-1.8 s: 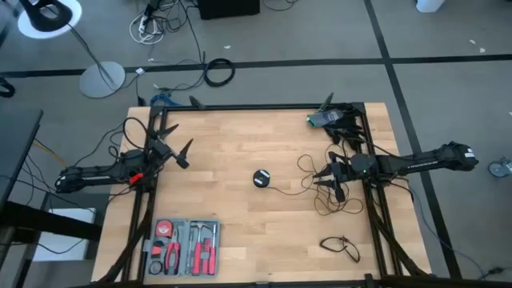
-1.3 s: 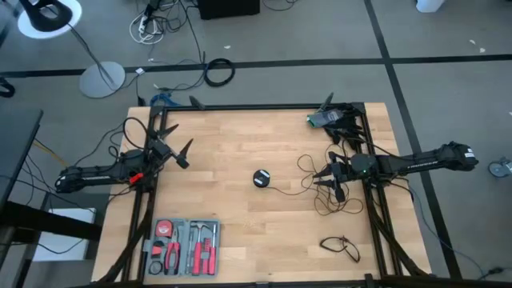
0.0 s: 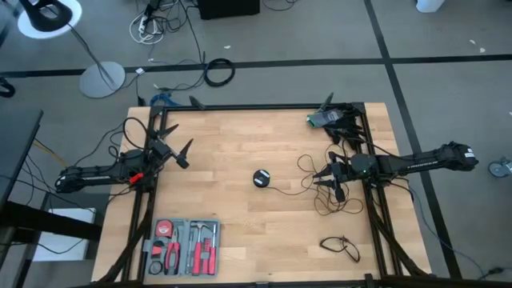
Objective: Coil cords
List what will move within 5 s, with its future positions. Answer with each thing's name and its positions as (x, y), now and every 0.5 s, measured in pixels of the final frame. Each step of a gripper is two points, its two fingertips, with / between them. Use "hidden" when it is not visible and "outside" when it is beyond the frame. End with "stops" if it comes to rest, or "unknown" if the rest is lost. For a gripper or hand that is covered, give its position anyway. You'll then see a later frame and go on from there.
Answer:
robot's right gripper: (313, 183)/(312, 178) (313, 183)/(312, 178) (313, 183)/(312, 178) (313, 183)/(312, 178) (313, 183)/(312, 178) (313, 183)/(312, 178) (313, 183)/(312, 178) (312, 181)/(311, 177) (309, 162)/(309, 159) (287, 158)/(287, 157) (272, 174)/(275, 171)

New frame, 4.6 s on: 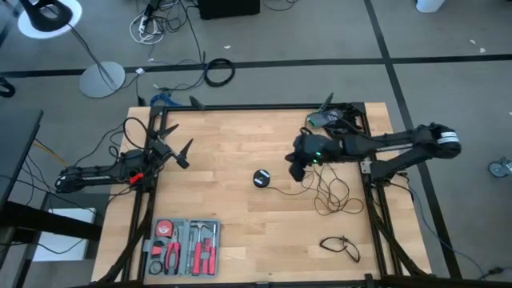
black round cord spool: (262, 178) (262, 178) (262, 179) (260, 172) (258, 168) (258, 175) (258, 183) (258, 185) (257, 184) (257, 181) (256, 176)
robot's left gripper: (179, 125)/(193, 139) (179, 125)/(193, 139) (179, 125)/(193, 139) (179, 125)/(193, 139) (179, 125)/(193, 139) (179, 125)/(193, 139) (184, 130)/(191, 137) (184, 130)/(191, 137) (189, 133)/(194, 143) (201, 139)/(207, 152) (233, 156)/(235, 165)
robot's right gripper: (284, 160)/(285, 159) (267, 174)/(271, 171) (264, 179)/(265, 177) (261, 170)/(261, 170) (260, 167)/(260, 167) (260, 178)/(260, 178) (260, 186)/(260, 186) (259, 184)/(259, 184) (259, 184)/(259, 183) (257, 179)/(257, 179) (259, 172)/(259, 172)

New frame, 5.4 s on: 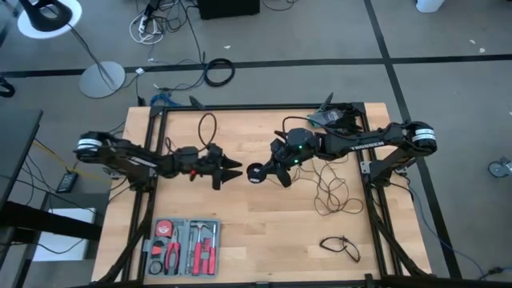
black round cord spool: (256, 173) (257, 172) (256, 171) (256, 170) (253, 167) (230, 163) (229, 164) (229, 164) (229, 163) (230, 164) (239, 172)
robot's left gripper: (242, 165)/(243, 173) (250, 167)/(251, 174) (252, 172)/(252, 172) (252, 170)/(252, 170) (248, 169)/(248, 169) (227, 166)/(227, 166) (224, 166)/(224, 166) (226, 167)/(226, 167) (227, 166)/(227, 166) (227, 168)/(227, 168) (234, 176)/(234, 176)
robot's right gripper: (259, 173)/(259, 172) (259, 172)/(259, 172) (259, 171)/(259, 171) (259, 172)/(259, 170) (272, 168)/(273, 162) (295, 177)/(297, 172) (267, 186)/(269, 181) (259, 175)/(260, 171) (262, 175)/(263, 173) (263, 173)/(263, 172) (256, 167)/(256, 167)

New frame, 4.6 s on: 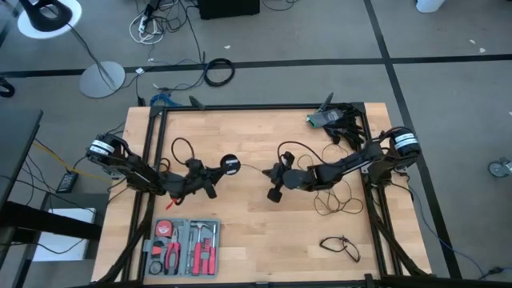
black round cord spool: (230, 165) (241, 174) (249, 167) (256, 163) (253, 162) (243, 164) (236, 165) (237, 165) (237, 166) (239, 170) (242, 173)
robot's left gripper: (228, 169)/(228, 169) (237, 177)/(237, 177) (243, 169)/(243, 169) (252, 164)/(252, 164) (252, 165)/(252, 165) (235, 168)/(235, 168) (232, 168)/(232, 168) (233, 168)/(233, 168) (233, 168)/(233, 168) (236, 173)/(236, 173) (236, 175)/(236, 175)
robot's right gripper: (263, 171)/(263, 171) (255, 168)/(255, 168) (251, 178)/(251, 178) (256, 180)/(256, 180) (266, 183)/(267, 181) (276, 193)/(277, 190) (264, 183)/(266, 176) (257, 184)/(258, 178) (267, 184)/(267, 184) (271, 167)/(271, 167) (267, 150)/(267, 150)

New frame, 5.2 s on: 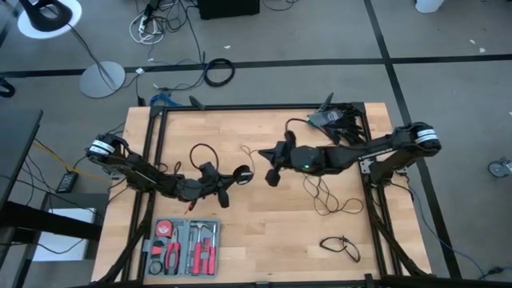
black round cord spool: (243, 174) (244, 168) (244, 163) (244, 162) (240, 166) (244, 174) (242, 170) (241, 171) (241, 170) (240, 168) (239, 164)
robot's left gripper: (239, 177)/(239, 177) (240, 171)/(240, 171) (240, 164)/(240, 164) (241, 165)/(241, 165) (236, 169)/(236, 169) (240, 177)/(240, 177) (238, 173)/(238, 173) (237, 172)/(237, 172) (237, 172)/(237, 172) (237, 171)/(237, 171) (235, 166)/(235, 166)
robot's right gripper: (258, 151)/(258, 151) (240, 164)/(240, 164) (247, 181)/(247, 181) (258, 187)/(258, 187) (276, 177)/(276, 177) (255, 162)/(255, 162) (259, 159)/(259, 159) (276, 157)/(276, 157) (280, 153)/(280, 153) (243, 161)/(243, 161) (238, 176)/(238, 176)

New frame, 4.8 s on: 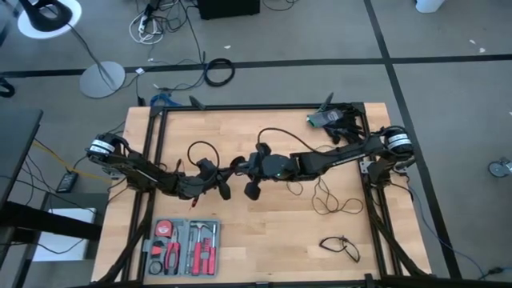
black round cord spool: (239, 166) (239, 162) (242, 170) (244, 166) (245, 163) (244, 161) (239, 160) (233, 159) (233, 158) (233, 155) (238, 154)
robot's left gripper: (235, 168)/(235, 168) (236, 165)/(236, 165) (238, 172)/(238, 172) (238, 170)/(238, 170) (241, 166)/(241, 166) (241, 163)/(241, 163) (231, 162)/(231, 162) (232, 163)/(232, 163) (232, 161)/(232, 161) (232, 158)/(232, 158) (236, 157)/(236, 157)
robot's right gripper: (238, 169)/(238, 169) (244, 185)/(244, 185) (261, 165)/(261, 165) (244, 163)/(244, 163) (240, 170)/(240, 169) (245, 182)/(246, 180) (276, 191)/(277, 190) (260, 184)/(260, 183) (253, 178)/(254, 173) (253, 171)/(254, 165) (249, 171)/(250, 166)

